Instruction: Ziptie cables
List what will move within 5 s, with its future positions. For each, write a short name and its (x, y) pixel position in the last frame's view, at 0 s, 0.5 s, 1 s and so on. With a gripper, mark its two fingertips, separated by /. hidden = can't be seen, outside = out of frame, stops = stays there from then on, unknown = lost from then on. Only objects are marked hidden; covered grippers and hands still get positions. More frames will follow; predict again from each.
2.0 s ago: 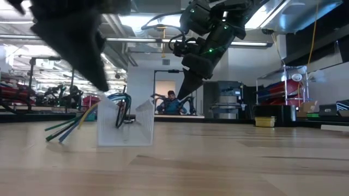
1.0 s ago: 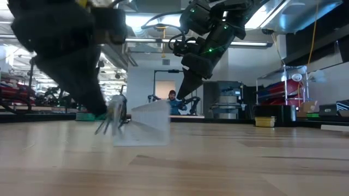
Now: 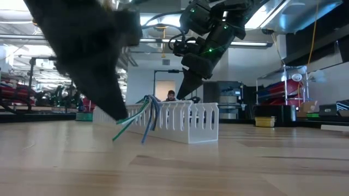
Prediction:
bundle of colored wires: (143, 113) (152, 112) (166, 110) (168, 110) (168, 110) (169, 109) (167, 109) (166, 109) (165, 110) (164, 113) (163, 114)
robot's left gripper: (121, 119)/(125, 118) (152, 115)/(158, 116) (186, 94)/(197, 90) (161, 70)/(163, 69) (184, 95)/(171, 113) (205, 88)/(195, 106) (212, 78)/(208, 94) (210, 82)/(211, 94) (189, 64)/(195, 67) (158, 93)/(167, 95) (160, 109)/(167, 113)

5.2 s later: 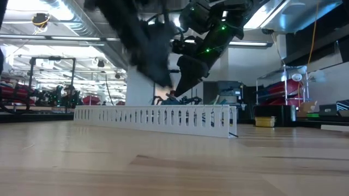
white slotted cable duct: (158, 119) (158, 119) (154, 119) (123, 117) (110, 117) (114, 117) (121, 117) (129, 117) stops
bundle of colored wires: (162, 114) (162, 114) (159, 114) (142, 114) (137, 115) (139, 115) (143, 115) (146, 115) stops
long white duct cover: (336, 128) (336, 128) (336, 128) (336, 128) (336, 128) (336, 128) (336, 128) (336, 128) (335, 128) (332, 128) (320, 131)
robot's left gripper: (164, 89)/(171, 90) (137, 95)/(127, 99) (126, 120)/(116, 124) (139, 120)/(140, 120) (145, 116)/(145, 114) (145, 117)/(136, 119) (143, 118)/(135, 121) (149, 103)/(135, 105) (137, 103)/(124, 102) (139, 102)/(126, 101) (142, 101)/(129, 100)
robot's right gripper: (176, 95)/(178, 94) (171, 91)/(173, 90) (168, 89)/(171, 88) (198, 100)/(200, 99) (198, 84)/(200, 84) (181, 72)/(184, 73) (212, 56)/(213, 59) (287, 71)/(290, 74) outside outside (343, 130)/outside

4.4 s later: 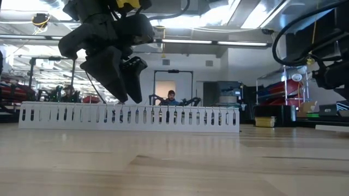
long white duct cover: (334, 128) (322, 131) (313, 134) stops
robot's left gripper: (139, 102)/(126, 101) (142, 101)/(129, 100) (161, 75)/(154, 71) (157, 91)/(151, 90) (152, 105)/(146, 106) stops
robot's right gripper: outside outside (295, 90)/(299, 92) (240, 98)/(241, 101) (225, 100)/(227, 101) (228, 99)/(230, 101) (234, 110)/(235, 110) (237, 110)/(238, 111) (228, 104)/(231, 103) (226, 102)/(228, 101) (230, 108)/(232, 106)

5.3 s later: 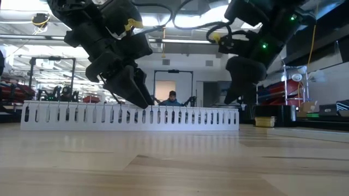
white slotted cable duct: (128, 117) (132, 117) (137, 117) (141, 118) stops
bundle of colored wires: (148, 115) (150, 116) (152, 116) (154, 116) stops
robot's left gripper: (152, 106)/(146, 107) (152, 106)/(146, 107) (152, 105)/(146, 107) (144, 112)/(137, 115) (142, 113)/(134, 115) (140, 113)/(130, 115) (142, 112)/(132, 114) (144, 111)/(135, 112) (144, 111)/(135, 113) (155, 81)/(148, 78) (153, 82)/(147, 77)
robot's right gripper: (226, 103)/(228, 101) (234, 107)/(235, 104) (210, 98)/(212, 97) (216, 116)/(216, 115) (230, 93)/(230, 93) (283, 90)/(285, 94) (304, 116)/(313, 121) (298, 142)/(306, 139) (301, 139)/(307, 137) (300, 120)/(301, 119) (290, 127)/(295, 129)

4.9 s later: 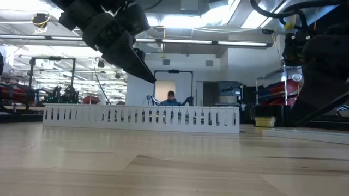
white slotted cable duct: (142, 118) (142, 118) (142, 118) (142, 118) (142, 118) (142, 118) (137, 118) (117, 117) (108, 117) (108, 117) (109, 114)
bundle of colored wires: (155, 116) (155, 116) (155, 116) (155, 116) (155, 116) (155, 116) (151, 116) (136, 116) (129, 115) (129, 115) (130, 112)
long white duct cover: (310, 136) (310, 136) (309, 135) (307, 134) (307, 127) (304, 136) (305, 136) (310, 136) (320, 136) (316, 135) (304, 132)
robot's left gripper: (154, 81)/(148, 77) (153, 82)/(148, 77) (158, 79)/(154, 73) (158, 78)/(154, 72) (177, 70)/(175, 65) (190, 106)/(187, 105) (167, 132)/(162, 134) (143, 143)/(137, 145) (137, 141)/(131, 144) (140, 140)/(133, 143) (141, 140)/(133, 143)
robot's right gripper: (291, 123)/(295, 126) (295, 131)/(295, 131) (293, 145)/(296, 140) (290, 145)/(292, 141) (283, 121)/(286, 119) (289, 125)/(291, 124) (295, 131)/(296, 129) (300, 130)/(301, 130) (303, 140)/(307, 135) (283, 143)/(287, 140) (260, 145)/(265, 139)

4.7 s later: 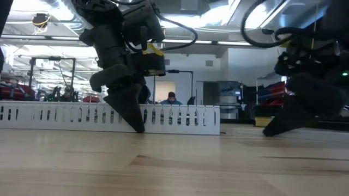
white slotted cable duct: (109, 117) (109, 112) (110, 106) (109, 111) (107, 118) stops
bundle of colored wires: (129, 115) (130, 109) (131, 103) (129, 108) (127, 117) stops
long white duct cover: (309, 134) (300, 130) (292, 127) (289, 119) (288, 110) (287, 96) (284, 101) (282, 106) (280, 113) stops
robot's left gripper: (141, 140)/(133, 143) (141, 140)/(133, 143) (147, 117)/(139, 116) (139, 123)/(129, 122) (157, 106)/(146, 103) (197, 115)/(193, 115) (208, 118)/(207, 118) (207, 119)/(206, 119) (206, 120)/(204, 121) stops
robot's right gripper: (268, 142)/(273, 138) (260, 145)/(264, 140) (260, 133)/(263, 131) (258, 124)/(259, 123) (256, 110)/(256, 112) (256, 93)/(254, 98) (254, 96)/(249, 101) (252, 105)/(244, 109) (248, 117)/(239, 117) (241, 112)/(232, 113) (231, 114)/(223, 113)

